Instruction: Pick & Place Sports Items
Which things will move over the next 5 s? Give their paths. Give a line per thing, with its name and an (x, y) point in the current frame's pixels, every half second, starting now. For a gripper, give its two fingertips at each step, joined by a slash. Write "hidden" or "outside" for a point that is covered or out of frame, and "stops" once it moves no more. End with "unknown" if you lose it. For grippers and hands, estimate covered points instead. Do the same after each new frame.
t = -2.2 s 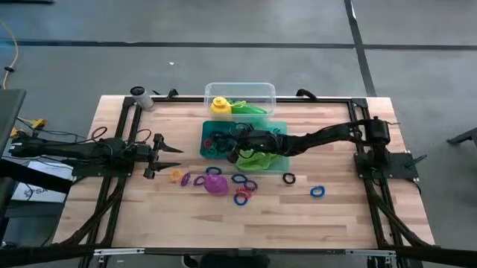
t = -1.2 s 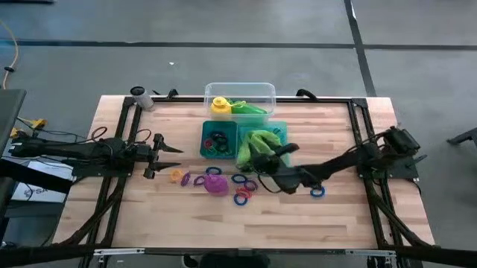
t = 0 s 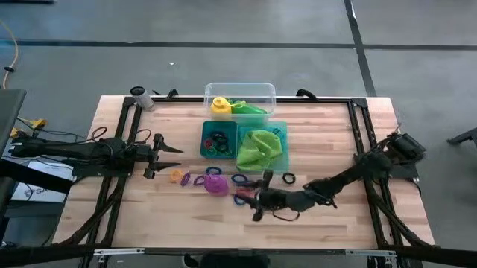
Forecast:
right gripper: (233, 195)/(237, 184) (227, 179)/(230, 165) (226, 179)/(230, 163) (222, 187)/(225, 166) (217, 188)/(219, 166) (216, 185)/(218, 163) (215, 187)/(217, 165) (213, 188)/(215, 166) (210, 189)/(213, 167) (208, 190)/(210, 168) (206, 189)/(209, 169)

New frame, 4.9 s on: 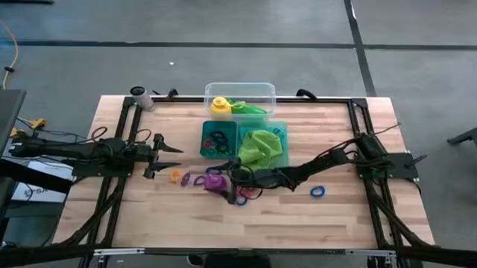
purple bottle: (215, 184) (215, 183) (216, 185) (218, 189) (228, 163) (249, 112) (259, 90) (263, 84) (262, 90) (261, 94) (262, 94)
right gripper: (206, 189)/(209, 168) (206, 188)/(209, 170) (207, 191)/(209, 176) (208, 194)/(209, 179) (220, 168)/(224, 153) (239, 118)/(247, 103) (248, 95)/(257, 82) (248, 87)/(259, 74) (243, 87)/(256, 75) (238, 88)/(253, 78) (235, 96)/(254, 86)

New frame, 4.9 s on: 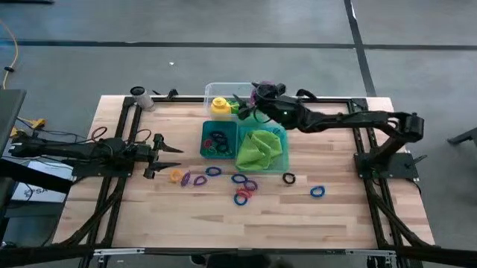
right gripper: (233, 94)/(251, 83) (245, 106)/(265, 98) (250, 158)/(255, 143) (254, 185)/(255, 169) (247, 197)/(245, 182) (244, 197)/(244, 185) (244, 199)/(243, 188) (243, 203)/(242, 191) (243, 203)/(242, 192) (241, 199)/(241, 193) (240, 198)/(240, 194)

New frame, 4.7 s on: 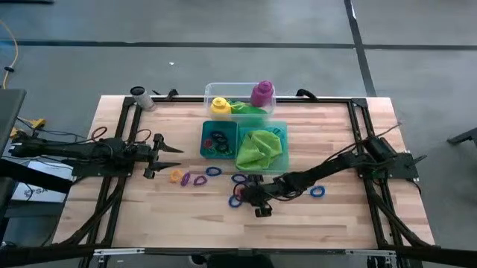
red hair tie: (242, 194) (240, 196) (230, 186) (217, 165) (208, 141) (209, 139) (210, 143) (213, 146) stops
right gripper: (241, 198)/(241, 194) (239, 198)/(239, 195) (231, 190)/(231, 187) (221, 169)/(221, 166) (211, 146)/(212, 143) (211, 144)/(212, 140) (210, 146)/(211, 137) (210, 147)/(212, 136) (215, 157)/(217, 146) (229, 187)/(228, 178) (234, 197)/(231, 188)

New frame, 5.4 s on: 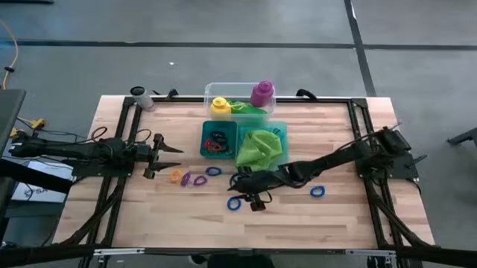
blue hair tie: (234, 203) (234, 203) (234, 203) (233, 204) (231, 202) (223, 187) (220, 169) (217, 150) stops
right gripper: (230, 198)/(227, 190) (230, 199)/(228, 191) (232, 201)/(230, 193) (231, 200)/(231, 196) (229, 198)/(228, 195) (221, 183)/(221, 180) (219, 166)/(219, 163) (217, 149)/(217, 146) (216, 146)/(219, 137) (219, 146)/(222, 136) (230, 157)/(232, 146)

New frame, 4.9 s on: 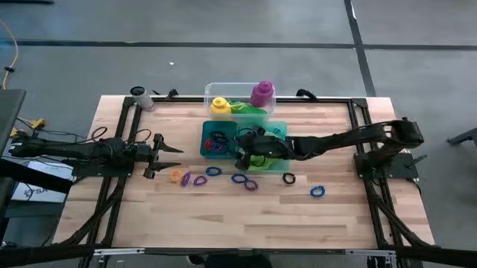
translucent mint green bin: (262, 147) (262, 147) (262, 147) (262, 147) (262, 147) (268, 148) (289, 151) stops
lime green cloth: (259, 150) (259, 150) (259, 150) (259, 150) (259, 150) (261, 153) (273, 162) (275, 161) (278, 161) stops
turquoise cloth: (267, 143) (267, 143) (267, 143) (267, 143) (267, 143) (273, 144) (298, 150) stops
right gripper: (227, 152)/(230, 141) (238, 176)/(238, 166) (241, 188)/(240, 177) (242, 189)/(241, 179) (244, 192)/(244, 182) (244, 194)/(245, 184) (243, 194)/(245, 185) (245, 192)/(245, 185) (245, 190)/(246, 186) (244, 188)/(245, 185) (238, 182)/(239, 179)

